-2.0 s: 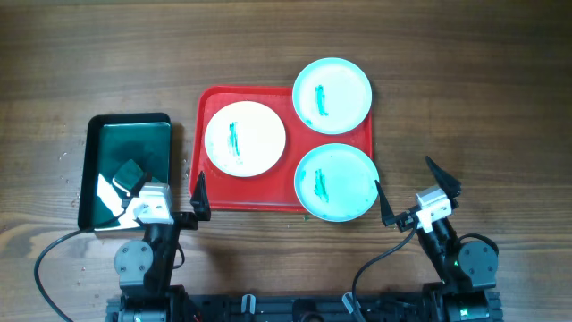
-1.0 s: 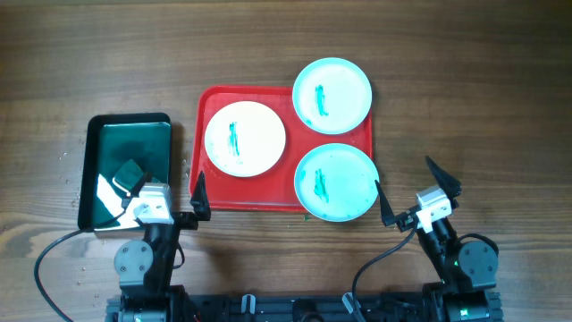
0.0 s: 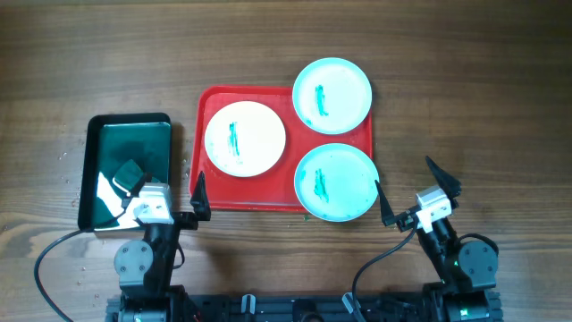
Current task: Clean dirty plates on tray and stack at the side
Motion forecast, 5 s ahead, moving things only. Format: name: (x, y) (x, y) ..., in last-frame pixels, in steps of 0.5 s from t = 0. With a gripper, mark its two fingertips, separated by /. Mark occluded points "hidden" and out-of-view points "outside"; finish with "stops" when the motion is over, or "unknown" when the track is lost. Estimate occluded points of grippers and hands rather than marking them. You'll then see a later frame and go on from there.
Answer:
robot's left gripper: (151, 172)/(198, 173) (151, 172)/(198, 173) (151, 172)/(198, 173) (151, 172)/(198, 172) (139, 148)/(187, 143) (147, 103)/(193, 92) (165, 106)/(207, 95) (150, 133)/(189, 109) (114, 153)/(150, 122) (122, 160)/(147, 135) (127, 192)/(147, 173)
robot's right gripper: (377, 180)/(424, 158) (377, 180)/(424, 158) (377, 182)/(422, 157) (373, 182)/(419, 155) (371, 134)/(417, 103) (352, 82)/(388, 62) (336, 98)/(370, 88) (284, 115)/(306, 108) (277, 132)/(289, 129) (280, 134)/(282, 134) (274, 134)/(274, 134)

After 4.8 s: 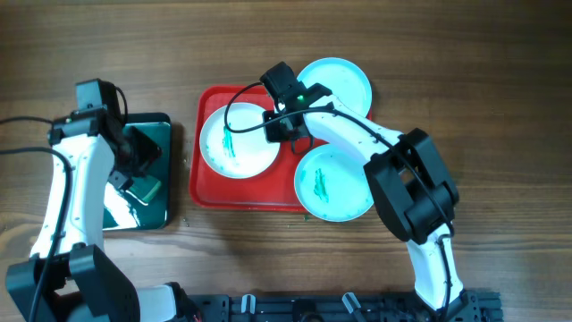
white plate: (240, 140) (237, 141) (236, 141) (236, 141) (235, 141) (234, 141) (230, 147) (235, 146) (243, 142) (248, 140) (247, 138)
green sponge: (137, 182) (139, 182) (139, 182) (141, 182) hidden (147, 187) (156, 152) (182, 143) (212, 143) (244, 146) (234, 137)
robot's left gripper: (134, 180)/(153, 159) (131, 181)/(148, 168) (137, 185)/(146, 178) (136, 185)/(141, 180) (140, 186)/(140, 186) (141, 189)/(141, 189) (147, 142)/(147, 142) (198, 141)/(198, 141) (219, 137)/(219, 136) (250, 148)/(250, 148) (231, 132)/(231, 132)
robot's right gripper: (276, 133)/(276, 133) (273, 133)/(273, 133) (272, 132)/(273, 132) (272, 132)/(273, 132) (272, 132)/(272, 132) (271, 132)/(271, 132) (265, 135)/(265, 135) (275, 145)/(276, 145) (283, 140)/(283, 140) stops

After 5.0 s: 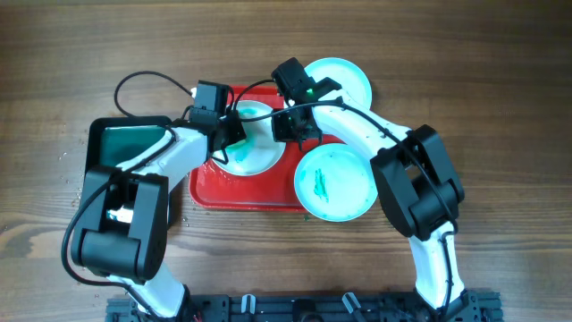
white plate: (247, 138) (252, 148) (251, 131) (249, 139) (246, 142) (253, 136) (256, 116) (257, 100) (254, 114) (340, 99) (407, 107)
green sponge: (234, 137) (234, 149) (247, 139) (240, 144) (221, 131) (167, 122) (141, 127) (142, 128) (144, 127) (177, 116) (201, 105)
robot's left gripper: (231, 132)/(231, 132) (243, 161)/(244, 161) (247, 137)/(247, 137) (222, 146)/(222, 146) (247, 140)/(247, 140) (156, 109)/(156, 109) (139, 120)/(139, 119) (139, 119)/(139, 119) (139, 119)/(139, 119) (173, 106)/(173, 105) (199, 91)/(199, 91)
robot's right gripper: (283, 136)/(283, 136) (285, 134)/(285, 134) (286, 130)/(286, 130) (278, 136)/(278, 136) (282, 133)/(282, 133) (289, 136)/(290, 136) (290, 100)/(290, 100) (279, 94)/(279, 93) (269, 105)/(269, 104) (370, 83)/(370, 83) (464, 134)/(464, 134)

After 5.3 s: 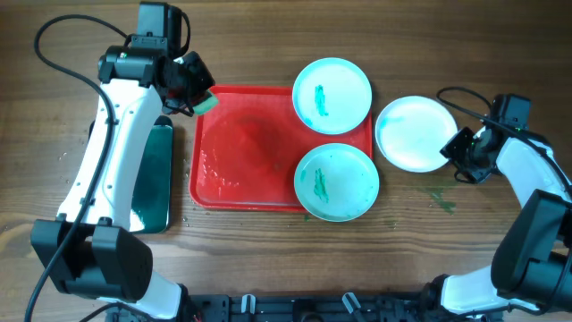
light blue plate: (336, 182) (336, 182) (336, 182) (300, 174) (262, 165) (252, 167) (248, 167) (252, 153) (250, 158) (254, 160) (251, 153)
green sponge: (203, 102) (204, 101) (204, 101) (203, 101) (203, 102) (203, 103) (205, 111) (223, 116) (232, 151) (251, 175) (241, 154)
robot's left gripper: (199, 89)/(199, 89) (199, 88)/(199, 88) (199, 88)/(199, 88) (199, 90)/(199, 90) (199, 90)/(199, 90) (199, 90)/(199, 90) (201, 102)/(202, 102) (221, 105)/(221, 105) (236, 142)/(236, 142) (259, 176)/(259, 176) (225, 147)/(225, 147)
robot's right gripper: (445, 152)/(459, 165) (396, 155)/(413, 163) (373, 184)/(383, 187) (363, 188)/(363, 188) (295, 160)/(296, 160) (286, 164)/(294, 164) (285, 174)/(289, 175) (289, 155)/(289, 155) stops

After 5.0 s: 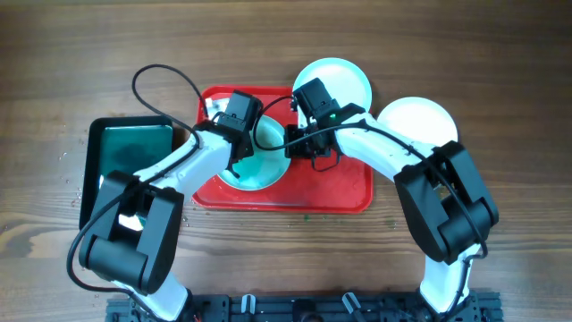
light blue plate: (251, 153) (251, 152) (250, 152) (243, 155) (245, 151) (261, 133) (276, 115) (322, 102) (415, 98) (416, 133) (416, 133)
green sponge: (241, 154) (243, 148) (244, 143) (225, 130) (211, 80) (205, 89) (198, 98) (194, 104) (192, 104) (190, 106) (189, 110)
robot's left gripper: (225, 147)/(225, 147) (276, 156)/(276, 156) (236, 136)/(236, 136) (247, 148)/(247, 148) (206, 90)/(206, 90) (195, 99)/(195, 99) (194, 100)/(194, 100) (193, 100)/(193, 100) (190, 100)/(190, 100) (188, 100)/(188, 100) (187, 103)/(187, 103)
robot's right gripper: (289, 151)/(289, 151) (289, 150)/(289, 150) (288, 149)/(288, 149) (284, 151)/(284, 151) (279, 154)/(280, 154) (331, 121)/(331, 121) (315, 113)/(315, 113) (303, 118)/(303, 118) (455, 116)/(455, 116) (447, 147)/(455, 153) (356, 112)/(370, 115)

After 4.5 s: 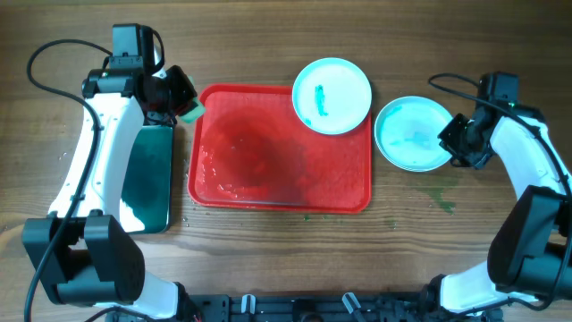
light blue plate: (332, 96) (332, 96) (333, 96) (330, 99) (324, 104) (320, 111) (308, 129) (296, 147) (278, 147) (262, 136) (257, 130)
green sponge: (190, 106) (189, 110) (187, 114) (186, 116) (186, 115) (186, 115) (186, 115) (186, 115) (186, 115) (197, 118) (225, 124)
robot's left gripper: (188, 100)/(188, 100) (187, 103)/(187, 103) (184, 108)/(184, 108) (184, 106)/(184, 106) (184, 106)/(184, 106) (184, 106)/(184, 106) (184, 106)/(184, 106) (184, 106)/(184, 106) (184, 106)/(184, 106) (184, 107)/(184, 107) (206, 114)/(206, 114)
robot's right gripper: (447, 147)/(455, 153) (356, 112)/(370, 115) (347, 128)/(356, 130) (335, 150)/(339, 150) (346, 106)/(363, 107) (351, 115)/(366, 117) (340, 139)/(342, 139) (312, 130)/(328, 120) (321, 152)/(321, 152) (292, 137)/(295, 138) (292, 129)/(292, 129)

